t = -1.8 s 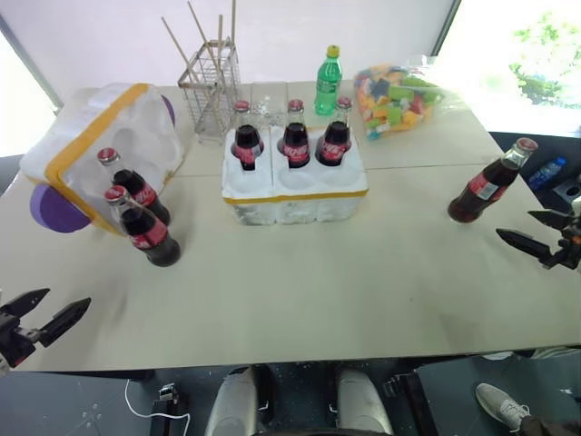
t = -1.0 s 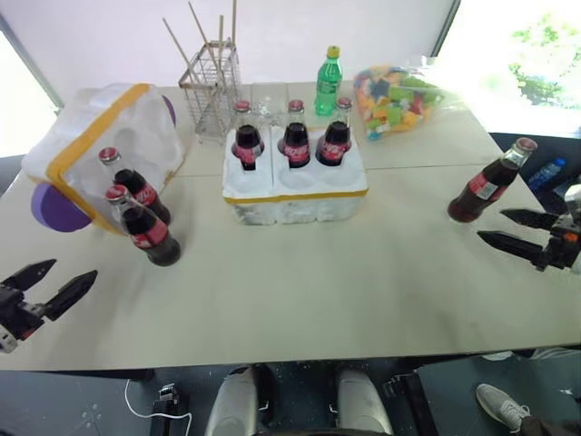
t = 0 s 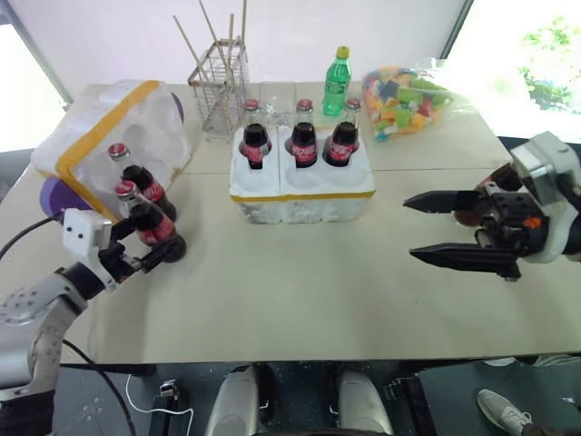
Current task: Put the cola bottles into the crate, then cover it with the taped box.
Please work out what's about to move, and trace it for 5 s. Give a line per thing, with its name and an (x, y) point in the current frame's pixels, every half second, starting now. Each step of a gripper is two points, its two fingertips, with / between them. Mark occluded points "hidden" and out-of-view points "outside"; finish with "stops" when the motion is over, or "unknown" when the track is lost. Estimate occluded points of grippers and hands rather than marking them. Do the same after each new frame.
glass cola bottle: (153, 225) (154, 227) (215, 189) (269, 165) (310, 148) (306, 159) (304, 165) stops
glass cola bottle: (146, 186) (146, 186) (146, 184) (146, 184) (145, 184) (142, 186) (143, 185) (145, 184) (144, 184) (149, 176) (168, 133)
left gripper: (143, 219)/(178, 238) (151, 218)/(180, 228) (221, 178)/(243, 209) (272, 160)/(293, 182) (311, 148)/(331, 163) (289, 154)/(315, 176) (224, 173)/(259, 194) (134, 197)/(178, 207) (118, 192)/(163, 196) (138, 173)/(176, 175) (168, 128)/(202, 138)
right gripper: (403, 203)/(409, 252) (396, 202)/(401, 249) (395, 201)/(395, 244) (397, 201)/(390, 242) (399, 202)/(385, 240) (392, 194)/(375, 229) (387, 183)/(367, 216) (383, 173)/(364, 206) (380, 170)/(362, 205) (380, 169)/(363, 204) (382, 173)/(365, 208)

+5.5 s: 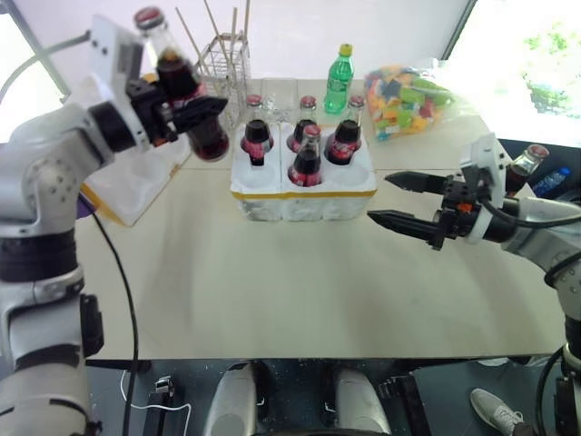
glass cola bottle: (186, 91) (239, 126) (249, 151) (247, 162) (255, 166) (253, 166) (251, 166) (251, 166) (251, 166) (251, 166) (244, 167)
glass cola bottle: (497, 189) (495, 188) (493, 187) (491, 186) (494, 188) (494, 188) (492, 187) (492, 187) (493, 187) (492, 187) (485, 134)
white foam box with yellow tape and purple handles: (112, 148) (107, 147) (103, 147) (102, 148) (107, 148) (107, 148) (104, 149) (105, 149) (107, 149) (107, 149) (99, 152)
left gripper: (198, 84)/(228, 101) (249, 123)/(272, 136) (255, 148)/(278, 162) (228, 150)/(255, 170) (202, 148)/(227, 178) (220, 177)/(236, 218) (248, 178)/(258, 222) (273, 187)/(282, 230) (285, 199)/(294, 243) (289, 197)/(298, 244) (281, 190)/(293, 236)
right gripper: (384, 178)/(367, 213) (377, 185)/(361, 226) (367, 195)/(354, 240) (362, 195)/(350, 241) (378, 196)/(362, 238) (415, 201)/(389, 235) (495, 219)/(452, 235) (537, 219)/(488, 221) (527, 200)/(482, 200) (507, 182)/(470, 184) (482, 123)/(450, 129)

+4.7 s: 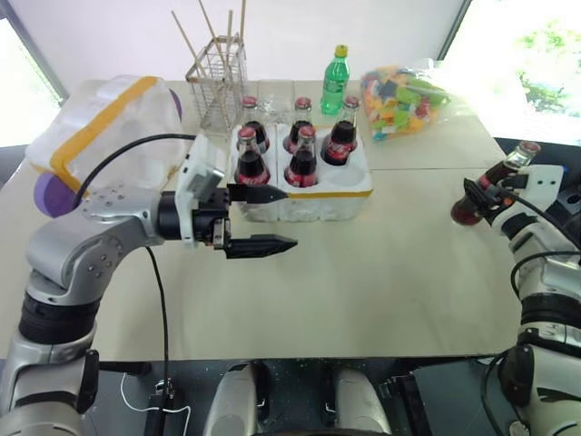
glass cola bottle: (303, 164) (291, 164) (293, 164) (291, 164) (290, 163) (294, 163) (296, 163) (292, 164) (293, 164) (295, 163) (298, 163)
glass cola bottle: (251, 166) (240, 168) (242, 167) (241, 168) (241, 168) (242, 168) (245, 167) (239, 168) (241, 167) (243, 165) (246, 164)
glass cola bottle: (491, 186) (481, 100) (412, 113) (369, 142) (339, 164) (340, 164) (343, 163) (338, 163) (339, 163) (342, 163) (345, 163)
white foam box with yellow tape and purple handles: (107, 149) (93, 154) (96, 153) (94, 154) (93, 154) (96, 153) (101, 152) (94, 152) (96, 150) (97, 149) (102, 147)
left gripper: (289, 195)/(298, 243) (276, 187)/(290, 232) (264, 183)/(281, 226) (256, 180)/(275, 221) (243, 178)/(265, 216) (134, 212)/(166, 251) (28, 242)/(72, 282) (0, 188)/(18, 219) (0, 164)/(26, 191) outside (23, 177)/(55, 202)
right gripper: (497, 176)/(465, 179) (472, 87)/(440, 96) (399, 105)/(371, 118) (357, 132)/(332, 148) (327, 149)/(302, 171) (349, 142)/(334, 178) (362, 134)/(355, 183) (351, 133)/(342, 183) (352, 131)/(342, 184) (350, 141)/(337, 192) (345, 141)/(332, 191)

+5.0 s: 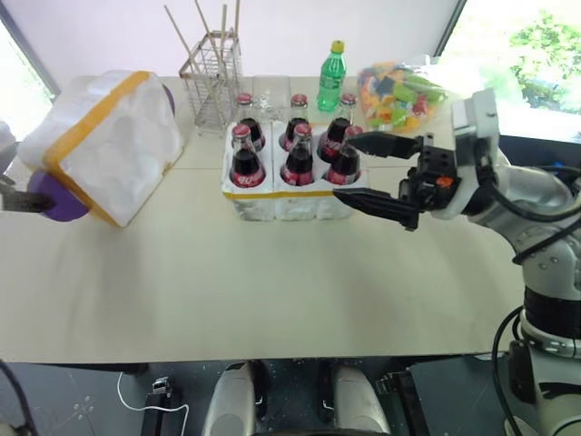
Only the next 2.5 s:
white foam box with yellow tape and purple handles: (102, 147) (103, 148) (94, 127) (150, 98) (232, 113) (306, 127)
left gripper: (23, 177)/(55, 202) (50, 180)/(65, 201) (40, 166)/(52, 183) (85, 129)/(94, 143) (151, 120)/(155, 132) (206, 111)/(213, 150)
right gripper: (345, 141)/(332, 191) (340, 139)/(327, 192) (344, 144)/(331, 195) (355, 147)/(339, 193) (362, 148)/(344, 190) (369, 148)/(349, 188)

